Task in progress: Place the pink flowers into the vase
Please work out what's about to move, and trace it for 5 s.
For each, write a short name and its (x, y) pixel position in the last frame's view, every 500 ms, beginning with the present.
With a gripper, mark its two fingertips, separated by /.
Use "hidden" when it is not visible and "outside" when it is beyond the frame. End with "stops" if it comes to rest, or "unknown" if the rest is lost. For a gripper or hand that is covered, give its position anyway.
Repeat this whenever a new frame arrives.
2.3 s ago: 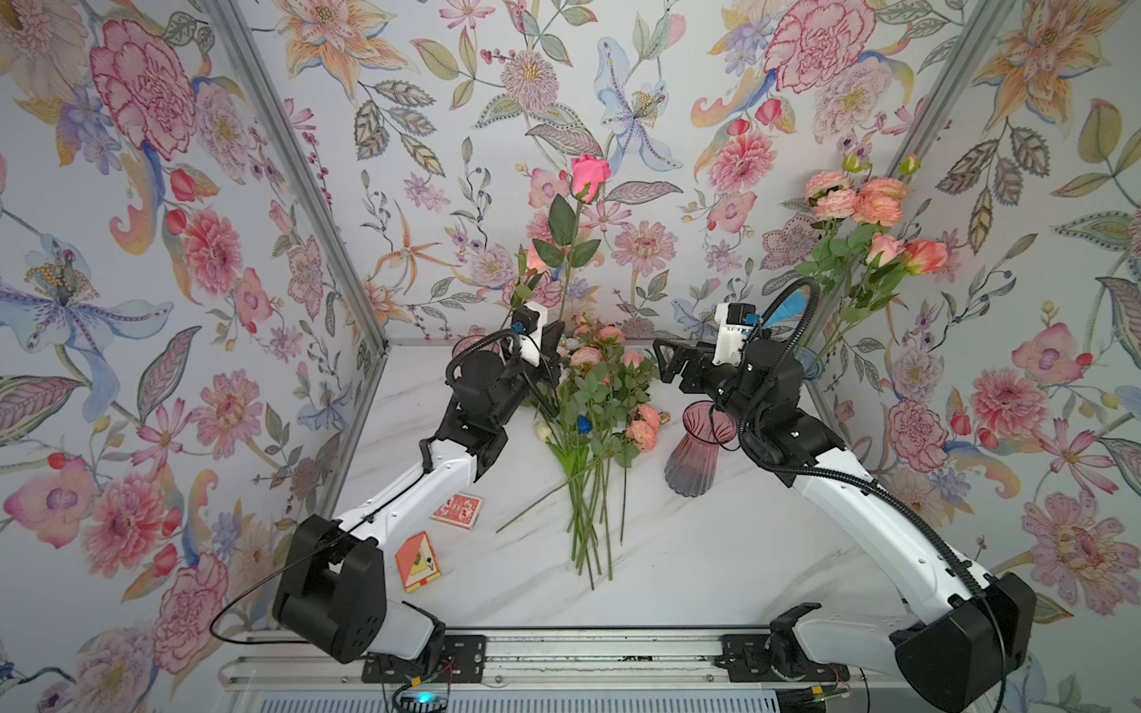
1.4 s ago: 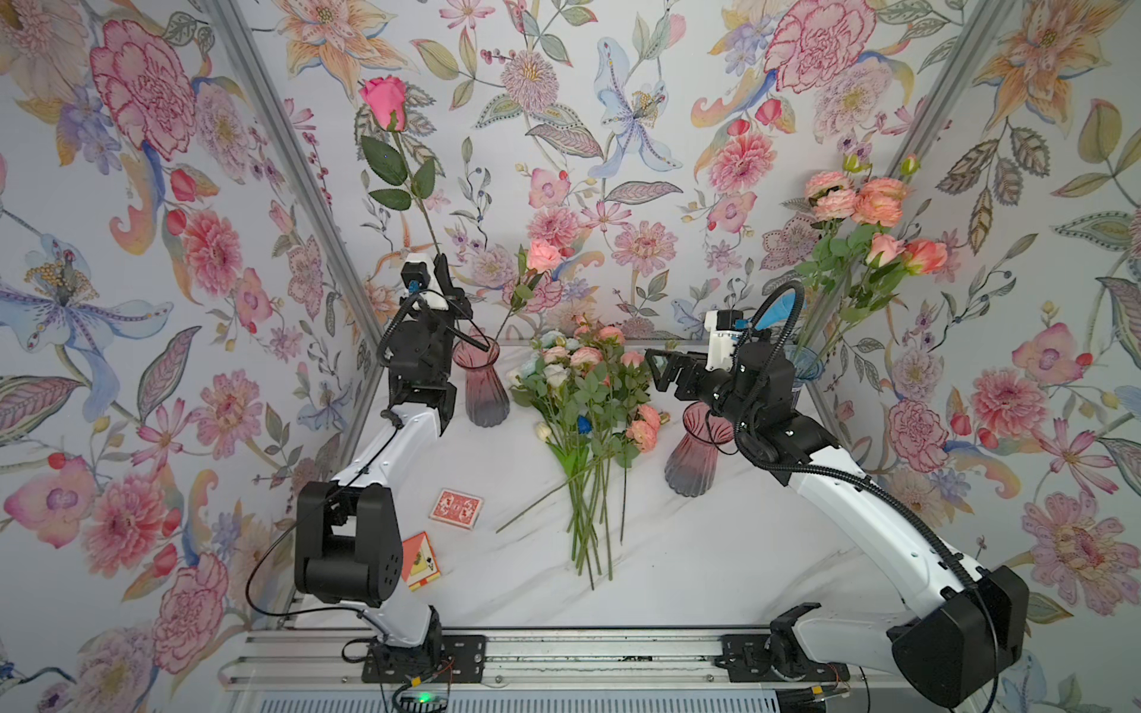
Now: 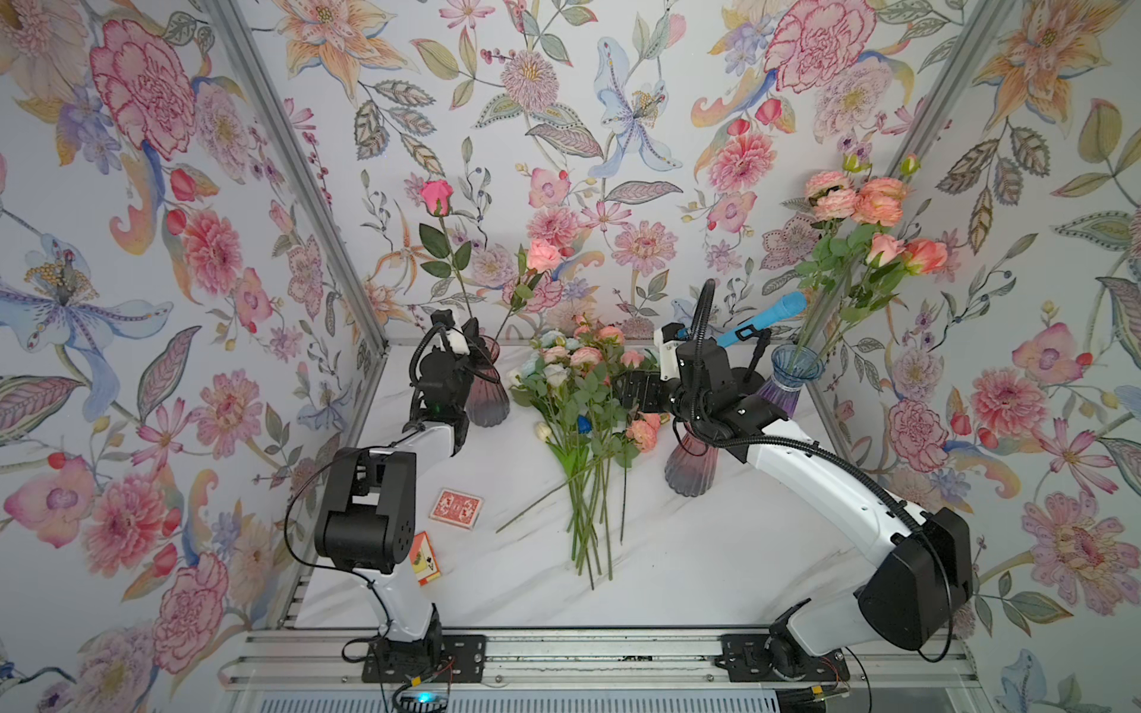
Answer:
bright pink rose stem: (449, 260) (465, 282) (453, 278) (437, 280) stops
pale pink peony stem: (608, 396) (608, 396) (608, 396) (608, 396) (608, 396) (608, 396) (608, 396) (607, 395) (600, 390) (593, 386) (589, 377)
robot's left gripper: (475, 320)/(477, 320) (477, 331)/(484, 330) (476, 336)/(486, 336) (469, 333)/(490, 334) (460, 338)/(505, 341) (483, 352)/(529, 360) (498, 372)/(542, 381) (504, 377)/(549, 389) (515, 379)/(558, 393) (524, 379)/(565, 393) (536, 375)/(574, 387)
robot's right gripper: (613, 380)/(654, 381) (613, 381)/(654, 381) (612, 380)/(654, 380) (610, 382)/(651, 381) (597, 390)/(638, 388) (578, 408)/(619, 402) (581, 416)/(605, 412) (588, 425)/(601, 423) (592, 422)/(595, 421) (595, 398)/(598, 398) (599, 376)/(601, 376)

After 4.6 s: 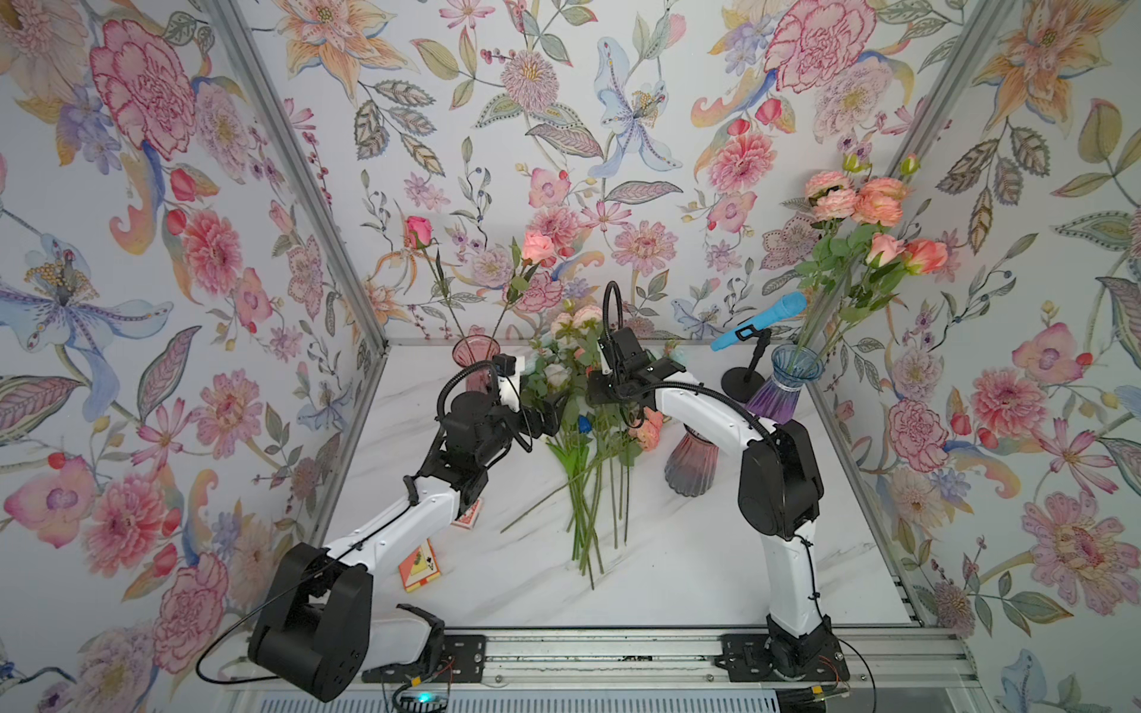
pale pink peony stem: (590, 381) (589, 375) (588, 368) (586, 363) (582, 361) (580, 358) (581, 357) (585, 354) (593, 341) (601, 314) (615, 261)
robot's left gripper: (530, 379)/(569, 392) (537, 374)/(575, 386) (557, 368)/(587, 374) (576, 358)/(594, 362) (585, 356)/(596, 357) (590, 355)/(596, 355) (594, 355)/(595, 355) (599, 357)/(600, 357) (609, 352)/(610, 352) (622, 332)/(623, 332) (631, 301)/(633, 302)
robot's right gripper: (595, 388)/(598, 388) (601, 385)/(604, 385) (602, 386)/(605, 385) (597, 386)/(599, 386) (586, 391)/(588, 390) (586, 390)/(589, 389) (587, 389)/(590, 388) (588, 387)/(610, 381) (597, 385)/(638, 376) (623, 379)/(666, 373) (641, 376)/(685, 371)

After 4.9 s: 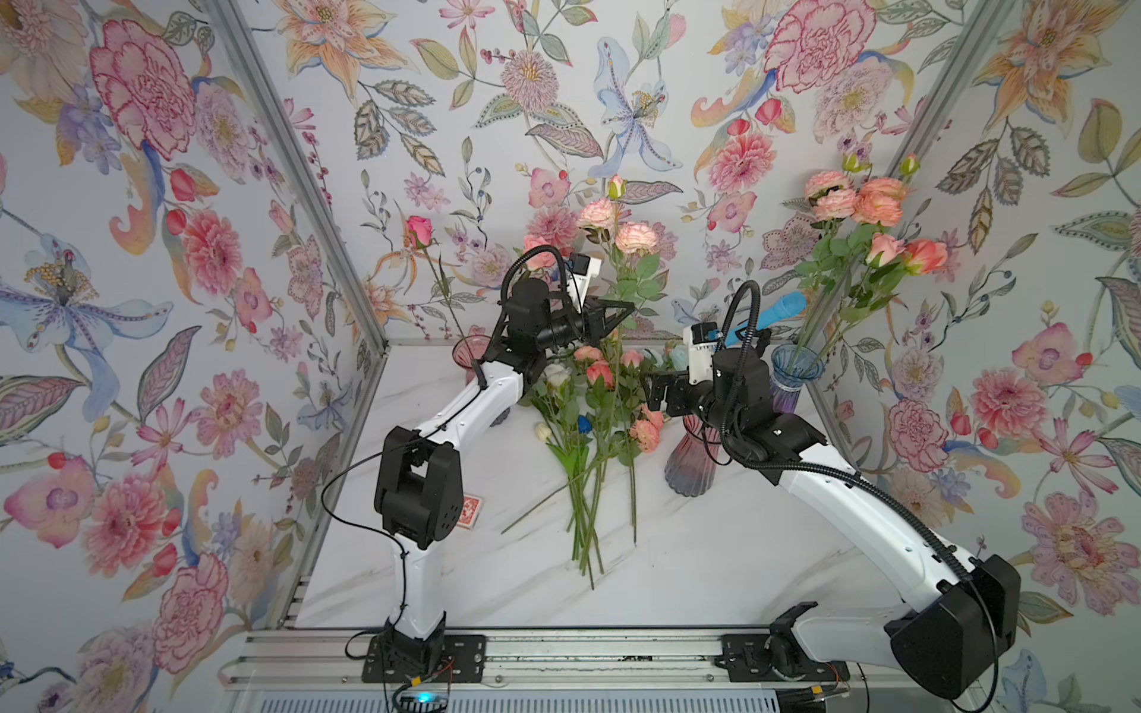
pale pink peony stem: (619, 278) (601, 193) (456, 129) (405, 138) (433, 228) (430, 253) (428, 258) (436, 247) (455, 237) stops
robot's left gripper: (632, 305)/(634, 306) (618, 241)/(620, 243) (482, 186)/(486, 187) (441, 181)/(445, 182) (462, 261)/(465, 262) (462, 282)/(465, 283) (461, 283)/(465, 284) (465, 297)/(475, 297) (462, 296)/(478, 297) (459, 303)/(480, 304) (450, 307)/(491, 311)
robot's right gripper: (641, 376)/(686, 370) (634, 381)/(678, 375) (623, 383)/(666, 376) (609, 386)/(651, 377) (604, 388)/(645, 380) (589, 396)/(630, 388) (581, 400)/(622, 390) (566, 390)/(607, 375) (565, 389)/(606, 373) (570, 395)/(612, 380) (591, 410)/(630, 402)

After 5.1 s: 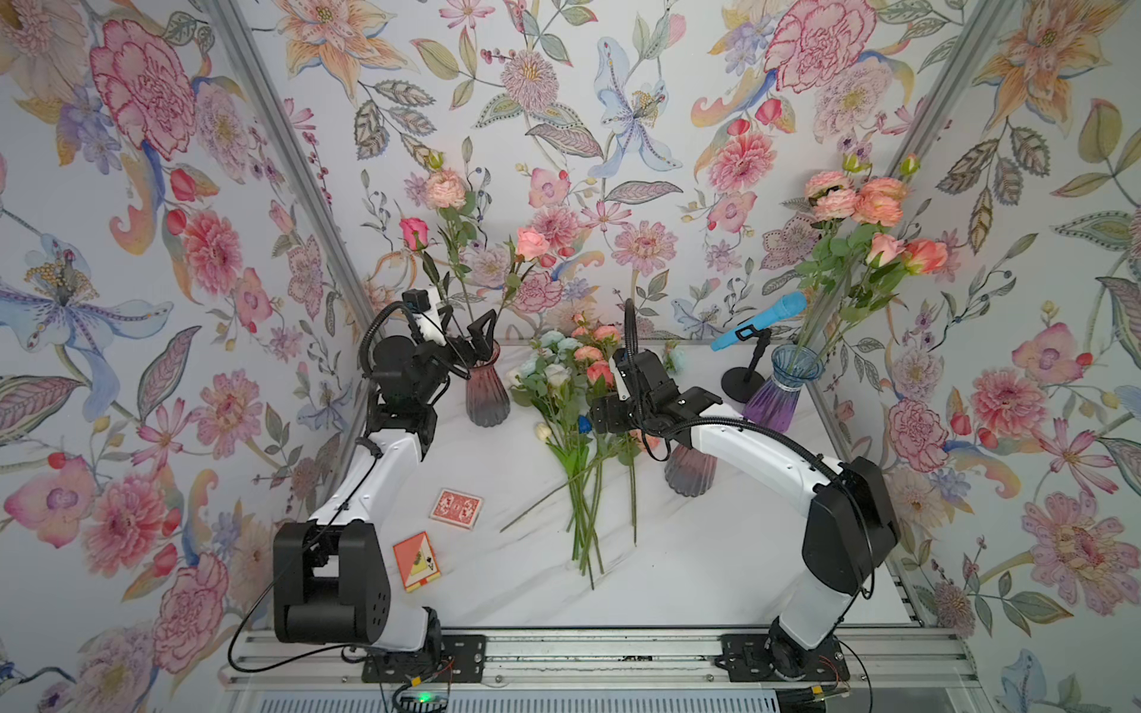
coral pink peony stem: (610, 389) (610, 389) (610, 389) (610, 389) (610, 389) (610, 389) (610, 389) (610, 386) (610, 375) (608, 365) (594, 359)
robot's left gripper: (453, 308)/(495, 313) (502, 336)/(545, 353) (513, 374)/(554, 392) (523, 377)/(563, 398) (525, 378)/(565, 400) (526, 380)/(566, 401) (527, 382)/(567, 404) (529, 384)/(568, 405) (532, 386)/(570, 407) (540, 383)/(577, 395) (564, 362)/(594, 366)
robot's right gripper: (591, 413)/(629, 406) (594, 418)/(621, 414) (608, 426)/(632, 424) (611, 424)/(630, 422) (609, 421)/(627, 419) (609, 427)/(625, 424) (615, 427)/(622, 426) (619, 420)/(621, 420) (620, 409)/(622, 409) stops

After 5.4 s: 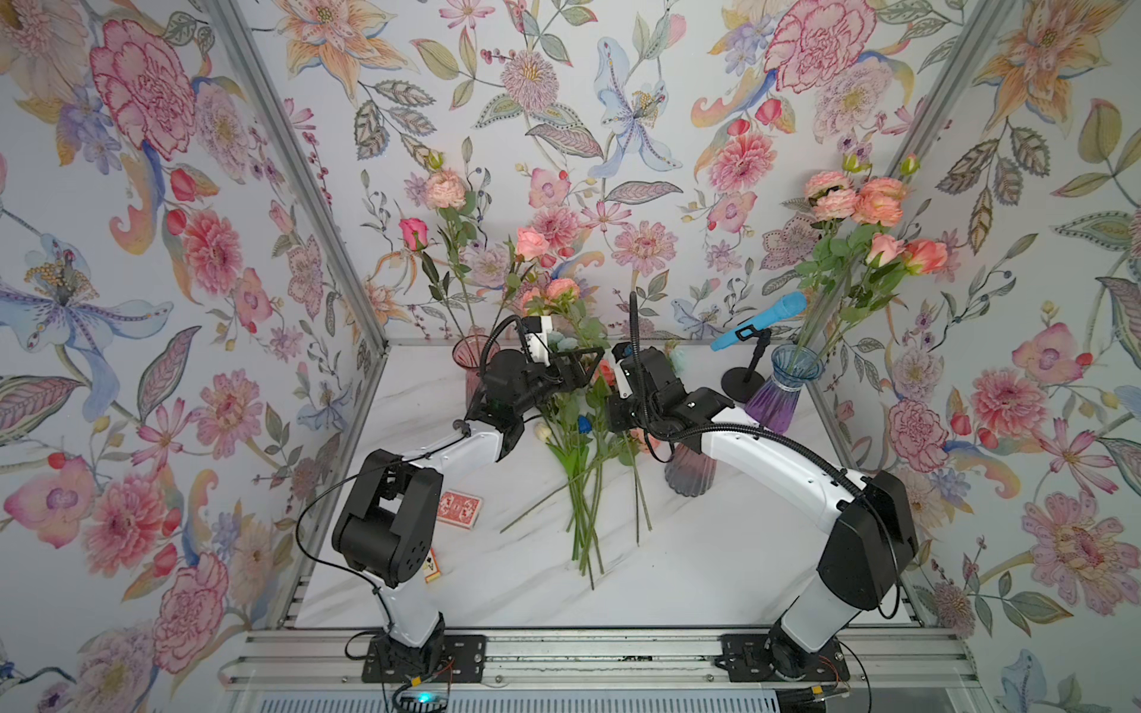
coral pink peony stem: (578, 355) (578, 351) (578, 349) (581, 334) (597, 319) (618, 310) (625, 270) (603, 198) (507, 127) (397, 119) (391, 164)
robot's left gripper: (582, 353)/(603, 351) (590, 356)/(604, 351) (601, 358)/(609, 354) (609, 355)/(611, 354) (620, 354)/(621, 354) (633, 352)/(635, 352) (637, 329)/(639, 329) (607, 278)/(609, 279) (543, 217)/(546, 219) (442, 201)/(446, 201) (439, 227)/(443, 228)
robot's right gripper: (608, 405)/(610, 404) (608, 402)/(610, 402) (607, 401)/(609, 401) (608, 399)/(610, 398) (610, 402)/(618, 401) (615, 410)/(652, 403) (618, 410)/(663, 403) stops

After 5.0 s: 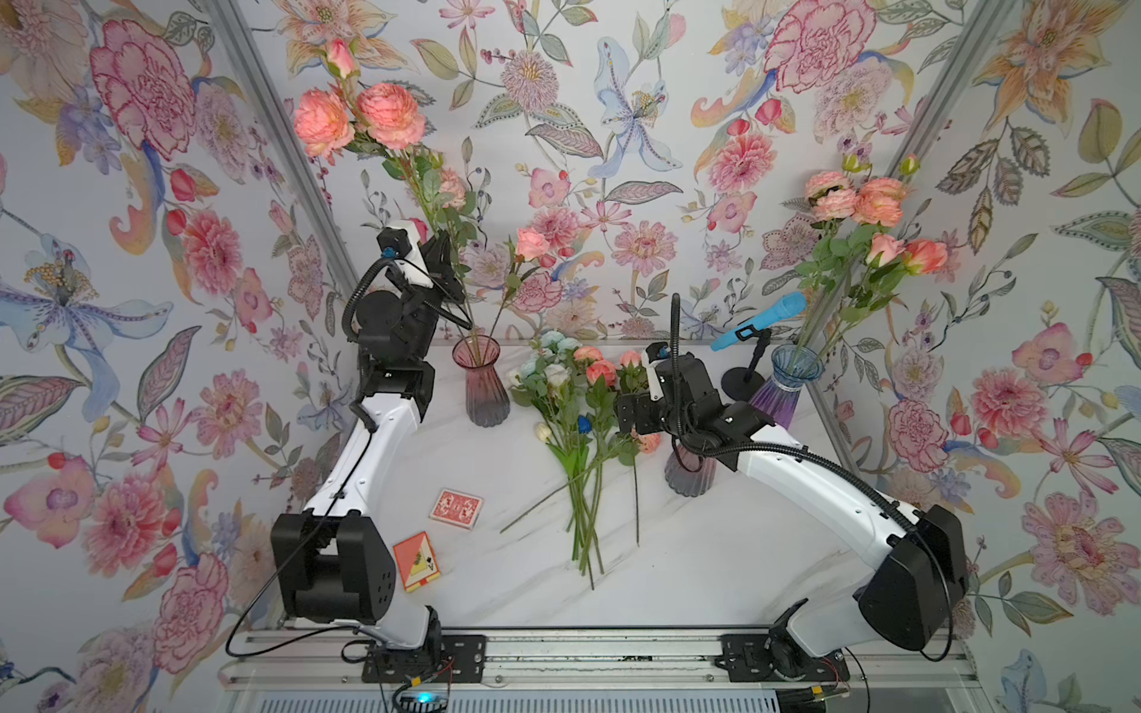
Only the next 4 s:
coral pink peony stem: (390, 168) (412, 217) (418, 243) (423, 255) (423, 255) stops
robot's left gripper: (441, 232)/(445, 233) (453, 274)/(456, 274) (458, 294)/(461, 294) (464, 310)/(469, 311) (461, 311)/(473, 312) (458, 311)/(474, 312) (451, 312)/(476, 314) (449, 314)/(478, 316) (462, 316)/(492, 320)
robot's right gripper: (615, 405)/(660, 398) (608, 404)/(652, 396) (605, 398)/(649, 390) (604, 397)/(649, 389) (604, 396)/(649, 388) (604, 396)/(649, 388) (605, 394)/(650, 387) (607, 391)/(653, 383) (645, 371)/(693, 366)

